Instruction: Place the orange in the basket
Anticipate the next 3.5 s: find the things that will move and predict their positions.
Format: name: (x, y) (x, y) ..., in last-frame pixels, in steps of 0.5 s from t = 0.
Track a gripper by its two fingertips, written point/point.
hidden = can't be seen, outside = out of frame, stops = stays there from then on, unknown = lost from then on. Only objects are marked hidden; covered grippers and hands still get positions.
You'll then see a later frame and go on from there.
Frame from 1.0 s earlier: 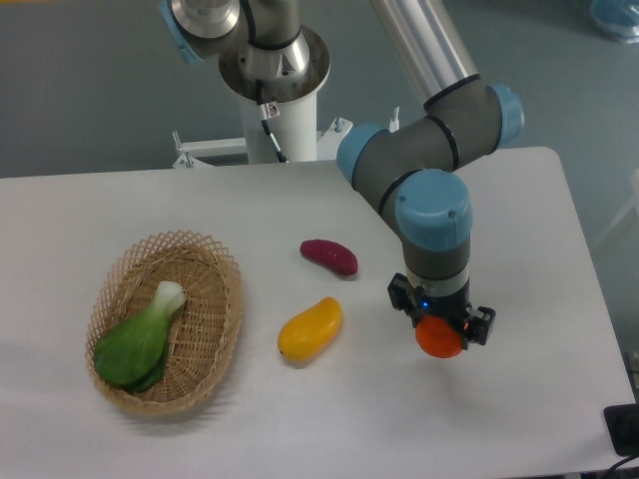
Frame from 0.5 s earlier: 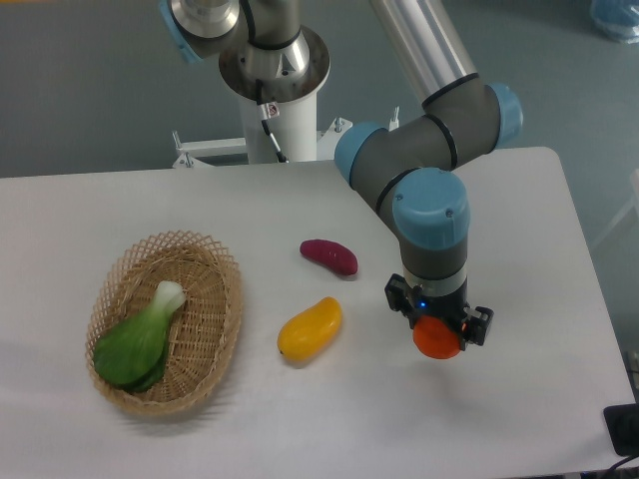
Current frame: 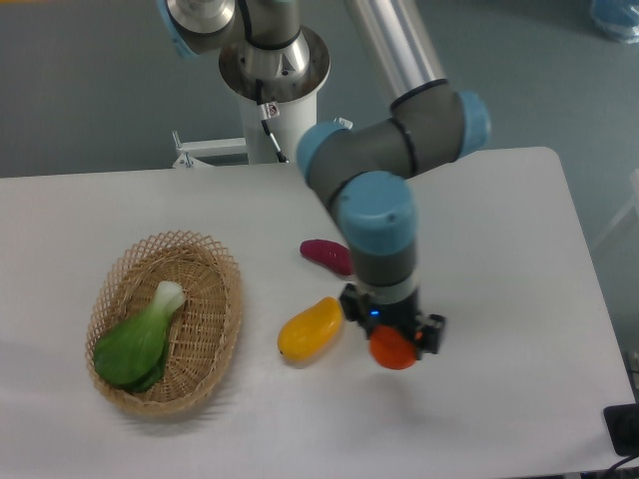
orange: (393, 346) (289, 355) (211, 359) (198, 361) (190, 363) stops
gripper: (417, 353)/(373, 336) (314, 363)/(272, 342) (232, 367)/(197, 342) (205, 376)/(168, 347) (204, 380)/(161, 350) (257, 395)/(207, 374) (394, 371)/(335, 359) (453, 348)/(393, 332)

